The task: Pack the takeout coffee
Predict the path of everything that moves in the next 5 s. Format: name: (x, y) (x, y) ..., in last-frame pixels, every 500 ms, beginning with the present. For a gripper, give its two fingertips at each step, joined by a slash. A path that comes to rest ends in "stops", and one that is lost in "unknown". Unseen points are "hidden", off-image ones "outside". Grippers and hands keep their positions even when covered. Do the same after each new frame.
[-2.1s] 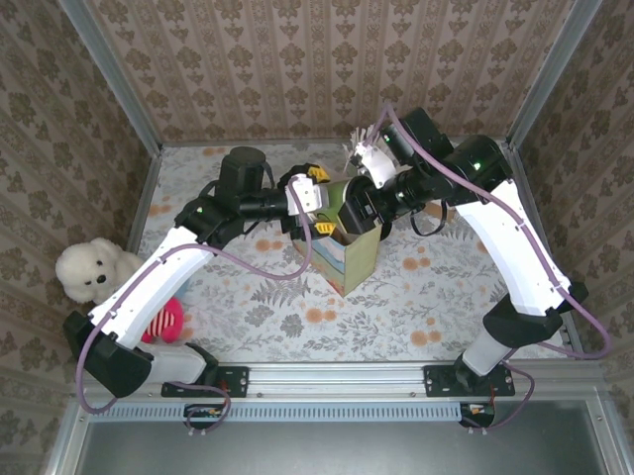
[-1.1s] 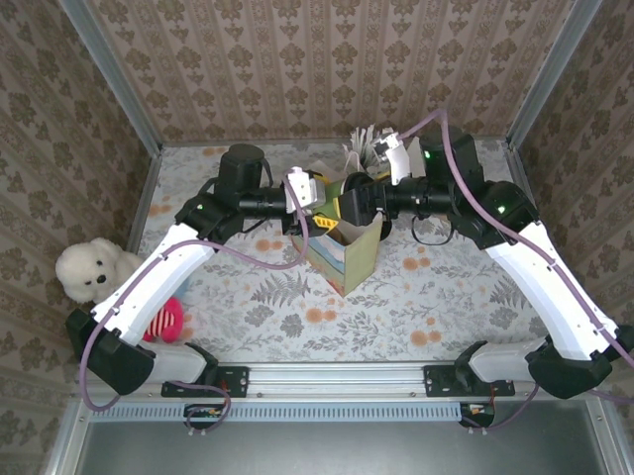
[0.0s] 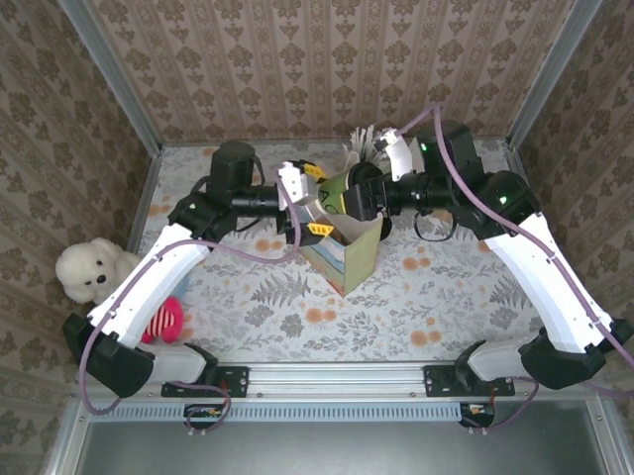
green coffee cup with black lid: (348, 190) (345, 198) (343, 210) (342, 220) (339, 223) (337, 226) (334, 230) (332, 235) (335, 238) (339, 239) (339, 241)
robot's left gripper: (327, 182)/(332, 226) (256, 134)/(292, 150) (270, 171)/(304, 173) (291, 205)/(303, 203) (295, 209)/(295, 208) (294, 210)/(298, 210) (251, 158)/(275, 160) (282, 171)/(298, 176) (285, 171)/(302, 179) (297, 183)/(302, 187) (302, 184)/(303, 184)
robot's right gripper: (342, 199)/(368, 189) (337, 206)/(368, 192) (325, 221)/(356, 204) (327, 219)/(358, 203) (324, 225)/(353, 209) (327, 227)/(356, 212) (321, 234)/(349, 218) (320, 239)/(346, 223) (323, 246)/(349, 229) (328, 251)/(354, 234) (332, 260)/(358, 243)

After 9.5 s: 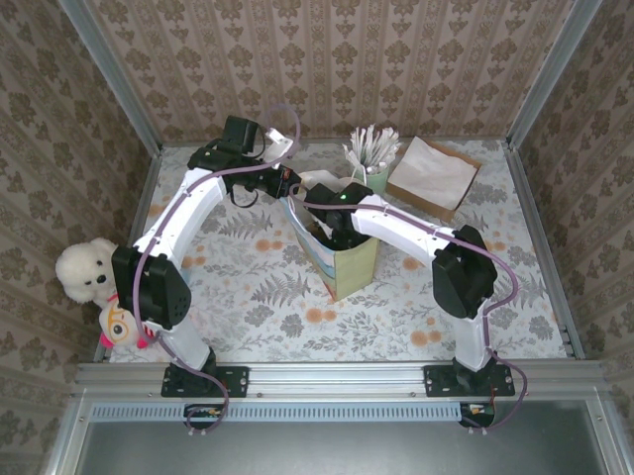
robot's right gripper: (331, 268)/(356, 253) (332, 269)/(356, 255) (334, 271)/(358, 257) (335, 273)/(359, 258) (336, 275)/(360, 260) (338, 278)/(361, 263) (338, 277)/(362, 263) (339, 279)/(365, 264) (333, 276)/(364, 258) (326, 252)/(358, 235) (319, 230)/(351, 210)

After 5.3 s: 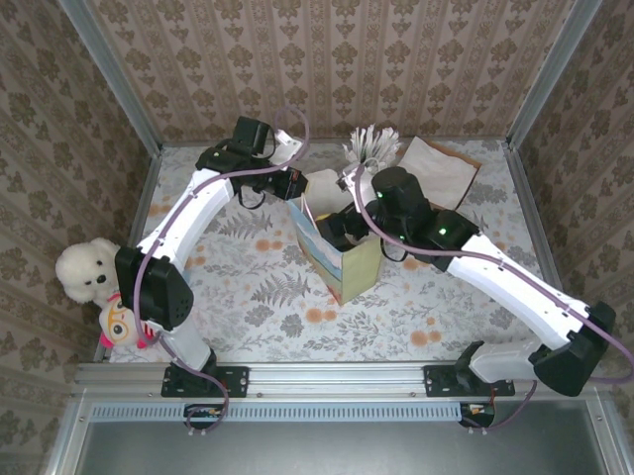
green coffee cup with black lid: (345, 256) hidden hidden hidden (340, 257) (334, 253) (329, 250) (326, 246) (333, 245) (338, 244) (341, 242)
landscape-print paper bag: (338, 237) (337, 237) (335, 236) (334, 236) (332, 236) (321, 232) (310, 228) (302, 226) (307, 229) (316, 232) (324, 234)
robot's left gripper: (307, 188)/(307, 188) (305, 188)/(306, 188) (305, 188)/(305, 188) (305, 188)/(305, 188) (303, 187)/(303, 187) (288, 194)/(299, 196) (235, 200)/(268, 196) (188, 224)/(221, 207) (222, 255)/(252, 238) (242, 270)/(272, 253) (231, 262)/(259, 243)
robot's right gripper: (320, 218)/(352, 194) (336, 228)/(368, 206) (379, 216)/(409, 227) (363, 228)/(384, 240) (366, 225)/(376, 231) (360, 213)/(364, 212) (344, 203)/(344, 203) (326, 190)/(337, 174) (361, 195)/(391, 200) (388, 156)/(411, 162) (385, 143)/(395, 142)

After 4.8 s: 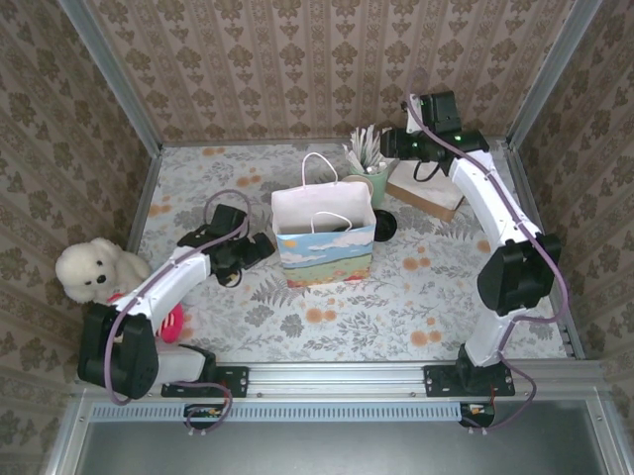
paper-wrapped straw: (378, 155) (377, 155) (381, 147) (380, 125) (361, 159) (325, 205) (303, 224) hidden hidden hidden hidden
robot's left gripper: (237, 271)/(266, 252) (228, 251)/(255, 231) (222, 236)/(247, 216) (223, 202)/(252, 193) (232, 191)/(261, 189) (233, 190)/(263, 187) (236, 194)/(267, 189) (238, 194)/(268, 189) (239, 195)/(269, 189) (231, 193)/(262, 185) (251, 192)/(280, 195)
robot's right gripper: (385, 144)/(401, 145) (385, 140)/(390, 140) (388, 127)/(388, 127) (414, 102)/(414, 102) (412, 142)/(413, 142) (350, 182)/(350, 182) (309, 207)/(309, 207) (317, 210)/(323, 205) (343, 196)/(377, 178) (424, 180)/(460, 190) (438, 188)/(470, 203)

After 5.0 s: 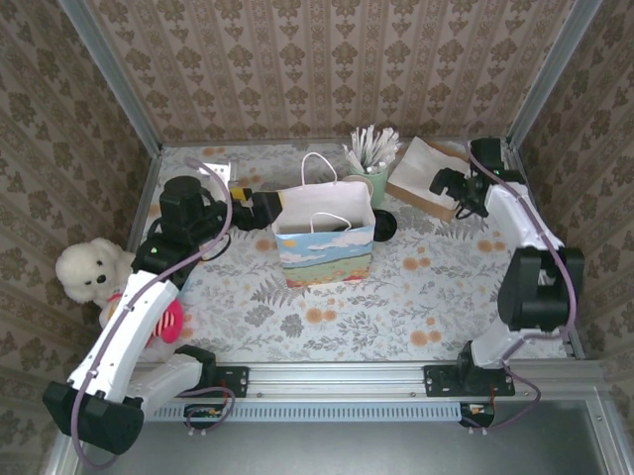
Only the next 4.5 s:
white paper napkin: (433, 173) (433, 173) (433, 173) (433, 173) (436, 169) (443, 159) (448, 139) (417, 110) (343, 133) (320, 165)
robot's left gripper: (251, 192)/(280, 195) (238, 198)/(273, 195) (233, 206)/(269, 202) (234, 208)/(269, 204) (235, 208)/(270, 203) (236, 204)/(272, 199) (242, 194)/(275, 197) (260, 182)/(290, 192) (263, 182)/(294, 186) (237, 188)/(272, 184)
robot's right gripper: (438, 188)/(470, 204) (438, 177)/(467, 189) (437, 190)/(458, 195) (440, 192)/(451, 194) (449, 185)/(449, 185) (453, 174)/(453, 174) (456, 154)/(456, 154) (433, 129)/(433, 129) (382, 154)/(382, 153) (355, 174)/(355, 174)

